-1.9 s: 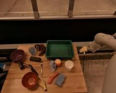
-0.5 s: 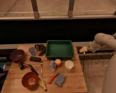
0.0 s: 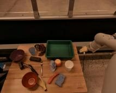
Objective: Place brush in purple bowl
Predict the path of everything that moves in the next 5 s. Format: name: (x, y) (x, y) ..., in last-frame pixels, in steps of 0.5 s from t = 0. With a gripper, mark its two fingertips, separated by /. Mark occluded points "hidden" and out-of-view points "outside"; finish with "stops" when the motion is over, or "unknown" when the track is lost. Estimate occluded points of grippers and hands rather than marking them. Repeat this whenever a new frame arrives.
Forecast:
robot's right gripper: (80, 52)/(91, 51) (78, 52)/(88, 50) (67, 52)/(76, 49) (58, 55)/(66, 49) (59, 55)/(68, 50) (61, 56)/(69, 51) (51, 57)/(58, 49) (38, 58)/(45, 50) (38, 59)/(44, 50) (32, 61)/(36, 51) (23, 65)/(25, 54)

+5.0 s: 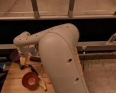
black-handled dish brush: (29, 68) (29, 68) (29, 68) (29, 68) (29, 68) (29, 68) (29, 69) (28, 69) (28, 63) (28, 56) (26, 50)
robot's right gripper: (23, 65)/(25, 54) (21, 67)/(23, 56) (21, 68)/(23, 57) (22, 72)/(26, 61) (24, 73)/(28, 63) (25, 73)/(29, 65) (27, 70)/(28, 68) (27, 68)/(27, 68) (26, 62)/(26, 62) (26, 56)/(27, 55) (24, 50)/(24, 50)

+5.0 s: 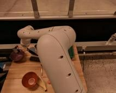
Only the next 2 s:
black-handled dish brush: (26, 50) (23, 51) (22, 52) (23, 53) (25, 54)
robot's right gripper: (24, 50)/(24, 50) (20, 51)/(20, 50) (20, 52)/(20, 52) (22, 56)/(22, 51) (22, 58)/(23, 49)

